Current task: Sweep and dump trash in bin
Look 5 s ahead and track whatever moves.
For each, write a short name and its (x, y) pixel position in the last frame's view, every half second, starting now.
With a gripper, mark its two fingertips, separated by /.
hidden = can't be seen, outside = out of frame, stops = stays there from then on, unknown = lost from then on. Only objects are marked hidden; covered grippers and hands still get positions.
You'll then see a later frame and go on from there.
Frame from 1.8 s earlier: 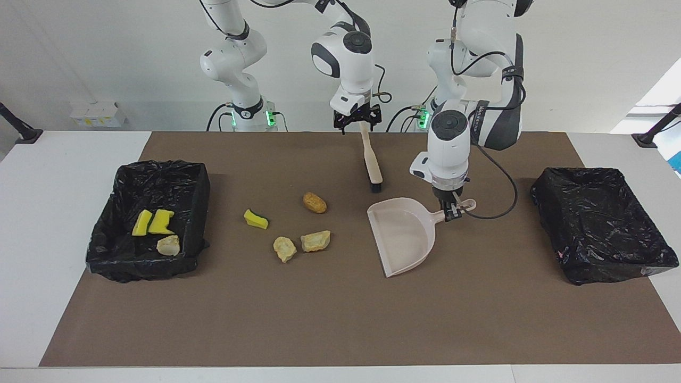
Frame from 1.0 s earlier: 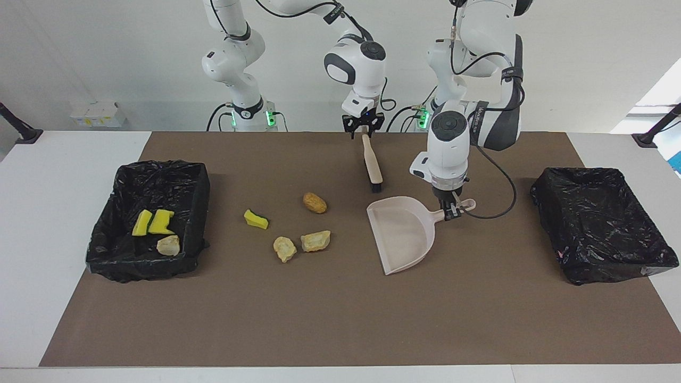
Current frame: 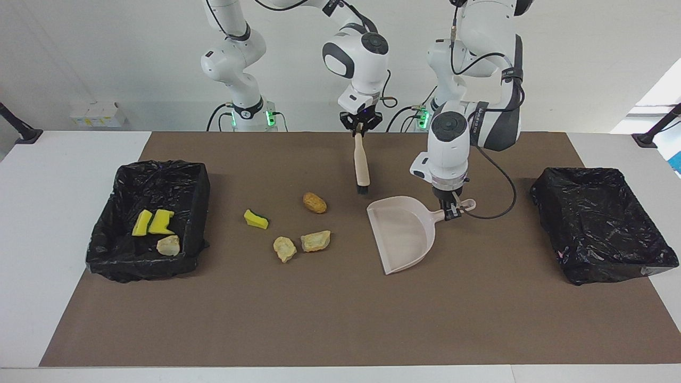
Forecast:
beige hand brush: (361, 162) (316, 166) (253, 184) (229, 189) (242, 198) (272, 206) (324, 203) (372, 203) (358, 205) (300, 203) (248, 233)
yellow sponge piece: (255, 219) (255, 219) (255, 219) (255, 219) (260, 220) (287, 222) (347, 218) (417, 215) (417, 224) stops
brown oval bread roll: (314, 202) (314, 202) (314, 202) (314, 202) (314, 202) (317, 202) (335, 201) (370, 199) (376, 200) (374, 202) (374, 206)
robot's right gripper: (355, 136)/(362, 136) (319, 136)/(326, 138) (261, 151)/(269, 154) (234, 159)/(242, 162) (243, 169)/(250, 170) (270, 177)/(278, 177) (322, 171)/(330, 170) (365, 174)/(373, 173) (353, 170)/(361, 170) (297, 167)/(305, 168) (240, 199)/(249, 198)

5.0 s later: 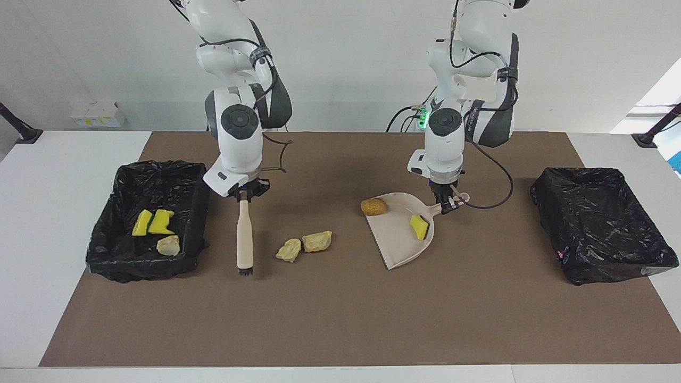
beige hand brush: (245, 235) (292, 235) (364, 216) (372, 206) (348, 191) (348, 180) (358, 168) (373, 159) stops
pale pink dustpan: (402, 226) (402, 226) (402, 226) (402, 226) (417, 224) (452, 218) (496, 210) (551, 200) (601, 196) (638, 192) (653, 186)
yellow sponge piece: (419, 227) (419, 227) (419, 228) (420, 238) (434, 237) (468, 233) (515, 225) (574, 216) (627, 209) (658, 208) (654, 216)
brown oval bread roll: (373, 206) (377, 206) (398, 208) (413, 215) (427, 215) (462, 210) (506, 201) (562, 191) (615, 185) (640, 191) (622, 219)
pale rounded bread chunk: (288, 250) (308, 241) (372, 213) (384, 211) (390, 208) (423, 201) (465, 193) (518, 185) (565, 182) (587, 183) (570, 191)
pale oblong bread chunk: (317, 242) (329, 237) (387, 215) (398, 215) (408, 214) (442, 208) (485, 200) (538, 190) (587, 185) (608, 186) (585, 196)
robot's left gripper: (440, 205)/(445, 213) (440, 205)/(445, 213) (440, 205)/(445, 213) (440, 206)/(445, 213) (444, 208)/(448, 216) (480, 207)/(485, 215) (545, 192)/(551, 200) (603, 175)/(612, 182) (680, 159)/outside outside outside
robot's right gripper: (240, 200)/(249, 200) (283, 206)/(291, 204) (349, 189)/(357, 187) (357, 177)/(364, 175) (322, 159)/(331, 158) (326, 154)/(334, 154) (354, 139)/(362, 139) (370, 133)/(377, 133) (371, 137)/(379, 137) (359, 132)/(386, 132) (325, 147)/(356, 144)

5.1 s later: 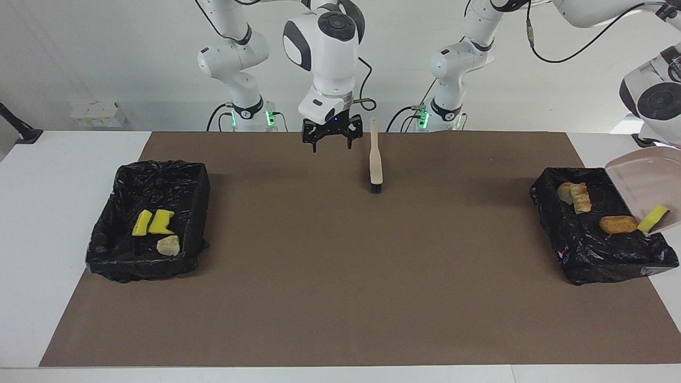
pale pink dustpan: (655, 185) (663, 181) (669, 174) (678, 167) (680, 165) (672, 168) (651, 178) (577, 203) (511, 217) (459, 230) (407, 253)
robot's left gripper: outside outside outside outside outside outside outside (620, 159)/(632, 167) (539, 173)/(550, 179) (469, 182)/(480, 186) (411, 205)/(421, 207)
robot's right gripper: (314, 151)/(345, 148) (233, 168)/(270, 160) (167, 173)/(208, 170) (153, 170)/(193, 169) (155, 153)/(194, 152) (159, 150)/(197, 149) stops

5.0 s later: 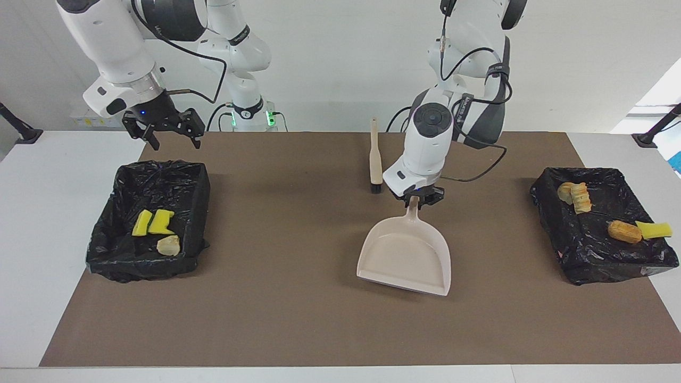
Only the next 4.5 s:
pale pink dustpan: (405, 253) (387, 254) (373, 254) stops
robot's left gripper: (408, 206)/(419, 207) (385, 209)/(395, 210) (364, 211)/(374, 211) (364, 212)/(378, 213) (374, 203)/(405, 203) (435, 175)/(470, 175) (491, 140)/(529, 141) (500, 128)/(538, 130) (510, 124)/(548, 125) (515, 121)/(552, 122)

